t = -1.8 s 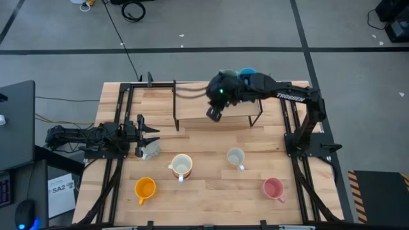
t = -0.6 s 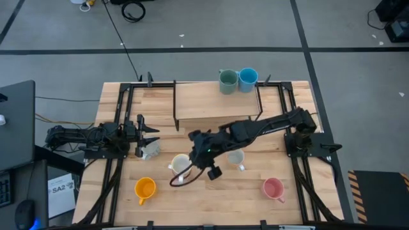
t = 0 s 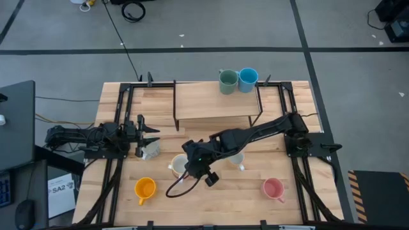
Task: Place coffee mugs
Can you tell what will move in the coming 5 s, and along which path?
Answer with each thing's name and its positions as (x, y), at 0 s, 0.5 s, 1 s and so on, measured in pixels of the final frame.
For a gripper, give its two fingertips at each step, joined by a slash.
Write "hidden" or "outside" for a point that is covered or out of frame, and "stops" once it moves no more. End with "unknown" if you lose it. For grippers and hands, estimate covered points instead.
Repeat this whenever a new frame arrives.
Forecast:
cream mug: (182, 165) (182, 165) (183, 165) (183, 164) (183, 162) (184, 159) (193, 150) (210, 134) (226, 116) (242, 102) (249, 98)
robot's right gripper: (190, 174)/(188, 170) (190, 173)/(187, 169) (189, 174)/(187, 170) (189, 173)/(187, 171) (188, 172)/(187, 171) (188, 170)/(188, 169) (198, 160)/(197, 159) (217, 147)/(216, 146) (230, 127)/(230, 126) (246, 113)/(246, 112) (250, 108)/(249, 107)

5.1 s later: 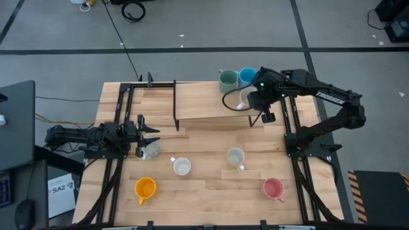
robot's right gripper: (250, 107)/(250, 106) (251, 103)/(250, 102) (249, 104)/(249, 103) (249, 104)/(249, 103) (249, 103)/(249, 102) (251, 104)/(250, 103) (251, 103)/(251, 101) (251, 102)/(251, 98) (251, 100)/(251, 96) (249, 94)/(249, 89) (246, 109)/(245, 105)

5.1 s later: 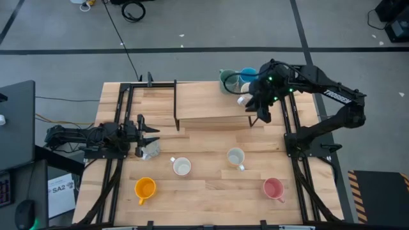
yellow mug: (145, 189) (145, 189) (145, 189) (145, 189) (146, 189) (146, 189) (144, 189) (148, 188) (154, 183) (152, 182) (150, 182)
robot's left gripper: (160, 132)/(160, 137) (157, 132)/(156, 137) (157, 157)/(155, 162) (132, 192)/(134, 195) (130, 195)/(134, 198) (135, 191)/(139, 193) (134, 184)/(137, 186) (142, 180)/(142, 180) (151, 172)/(151, 172) (147, 167)/(147, 167) (149, 171)/(149, 171)
robot's right gripper: (245, 112)/(245, 108) (246, 127)/(246, 122) (243, 129)/(243, 124) stops

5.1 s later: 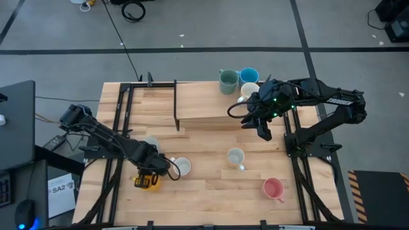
robot's left gripper: (149, 171)/(149, 171) (149, 170)/(149, 172) (151, 170)/(150, 172) (152, 167)/(151, 173) (156, 176)/(155, 183) (147, 189)/(146, 196) (152, 187)/(153, 194) (152, 187)/(154, 193) (149, 184)/(151, 191) (150, 187)/(150, 188) (149, 195)/(149, 195)

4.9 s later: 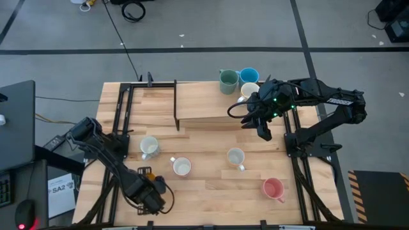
yellow mug: (151, 182) (157, 181) (180, 146) (194, 111) (200, 94) (202, 91) (204, 91) (205, 91) (206, 90) stops
robot's left gripper: (148, 192)/(148, 193) (154, 194)/(154, 194) (173, 153)/(173, 153) (186, 109)/(186, 110) (194, 97)/(194, 97) (196, 96)/(195, 96) (197, 96)/(196, 97) (200, 94)/(199, 95) (201, 94)/(200, 95) (203, 93)/(201, 96) (205, 90)/(203, 94)

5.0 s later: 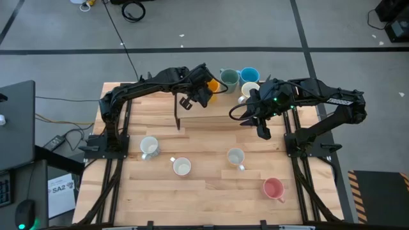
yellow mug: (208, 89) (210, 89) (210, 88) (210, 88) (210, 87) (210, 86) (210, 83) stops
robot's left gripper: (205, 90)/(203, 94) (205, 89)/(203, 93) (209, 91)/(207, 95) (214, 100)/(212, 104) (209, 101)/(207, 105) (211, 97)/(209, 101) (212, 91)/(211, 95) (211, 87)/(210, 91) (213, 92)/(212, 96) (197, 116)/(197, 121) (176, 142)/(175, 147)

